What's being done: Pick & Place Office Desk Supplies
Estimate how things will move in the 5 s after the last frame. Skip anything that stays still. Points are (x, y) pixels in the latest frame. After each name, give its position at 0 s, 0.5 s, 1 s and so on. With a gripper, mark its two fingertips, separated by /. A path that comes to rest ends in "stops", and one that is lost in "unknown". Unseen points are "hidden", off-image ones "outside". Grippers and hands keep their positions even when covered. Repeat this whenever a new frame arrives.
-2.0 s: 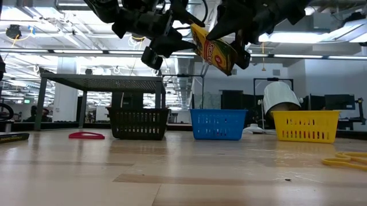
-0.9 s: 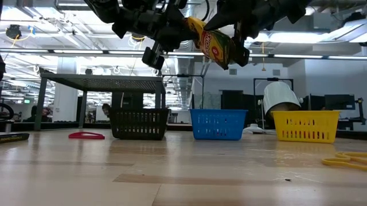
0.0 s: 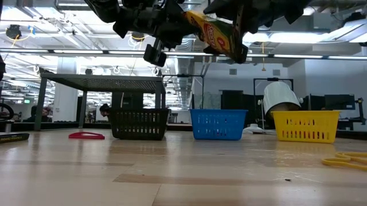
yellow Crayola crayon box: (216, 35) (214, 33) (178, 41) (143, 76) (134, 93) (134, 96) (134, 99) (135, 101) (137, 102) (139, 102) hidden
robot's left gripper: (201, 28)/(202, 26) (199, 25)/(200, 24) (172, 36)/(172, 34) (141, 65)/(142, 65) (135, 80)/(136, 79) (137, 90)/(139, 85) (136, 95)/(141, 87) (141, 90)/(145, 82) (144, 89)/(147, 78) (146, 64)/(148, 51) (98, 51)/(93, 34)
robot's right gripper: (205, 14)/(205, 51) (206, 7)/(204, 45) outside/(225, 20) outside/(233, 12) outside/(233, 14) outside/(233, 13) outside/(233, 13) outside/(233, 13) outside/(233, 13) outside/(234, 10) outside/(234, 12)

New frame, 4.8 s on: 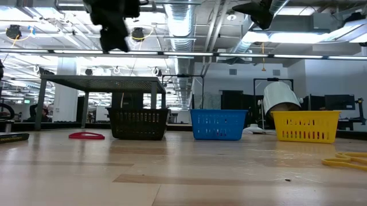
robot's left gripper: (128, 51)/(127, 37) (64, 58)/(63, 42) (46, 74)/(61, 57) (7, 107)/(6, 100) (9, 96)/(0, 85) (5, 94)/outside (2, 95)/outside (1, 89)/outside (16, 92)/outside outside outside
robot's right gripper: outside/(234, 9) (240, 16)/(242, 48) (265, 11)/(262, 33) (277, 0)/(271, 22) (264, 16)/(261, 35) (265, 11)/(262, 32) (262, 8)/(260, 30) (258, 5)/(258, 28) (257, 1)/(256, 25) outside/(257, 23) outside/(256, 22)

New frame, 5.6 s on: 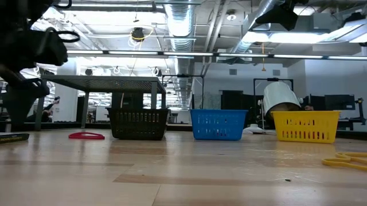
robot's left gripper: (16, 125)/outside (7, 126)/outside (8, 124)/outside outside (8, 126)/outside (2, 140)/outside outside outside outside outside outside

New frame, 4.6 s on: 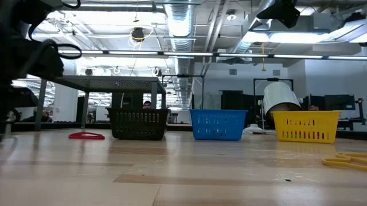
robot's right gripper: outside/(258, 17) outside/(258, 17) outside/(259, 17) outside/(262, 8) outside/(260, 2) outside outside outside stops

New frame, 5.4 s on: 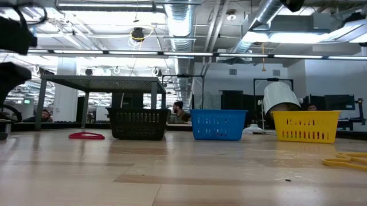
dark green and yellow pencil box: (2, 136) (2, 136) (2, 136) (2, 136) (2, 136) (2, 136) (3, 128) (9, 118) (49, 102) (89, 87) (123, 82)
robot's left gripper: outside outside outside outside outside outside outside (2, 129)/outside (41, 119)/(30, 105) (96, 83)/(99, 61) (138, 85)/(146, 66)
robot's right gripper: outside outside outside outside outside (260, 37)/(257, 60) (261, 48)/(260, 68) (261, 48)/(260, 68) (262, 47)/(259, 68) (261, 41)/(257, 62) (261, 41)/(257, 62)

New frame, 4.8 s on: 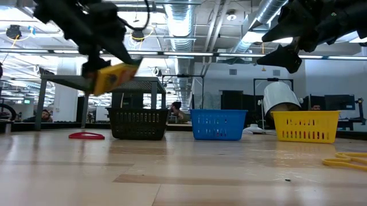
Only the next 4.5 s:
dark green and yellow pencil box: (114, 77) (137, 90) (144, 97) (143, 100) (143, 100) (146, 103) (146, 108) stops
robot's left gripper: (124, 83)/(131, 65) (148, 95)/(158, 80) (147, 104)/(160, 96) (146, 105)/(159, 98) (145, 105)/(159, 97) (146, 105)/(162, 95) (149, 104)/(167, 91) (157, 53)/(165, 26) outside (162, 24)/outside
robot's right gripper: (261, 41)/(257, 62) (263, 39)/(258, 62) (270, 34)/(263, 59) (271, 33)/(263, 58) (272, 33)/(263, 58) (273, 32)/(264, 58) (273, 32)/(264, 58) (284, 14)/(272, 43) outside/(297, 16) (330, 8)/(311, 43)

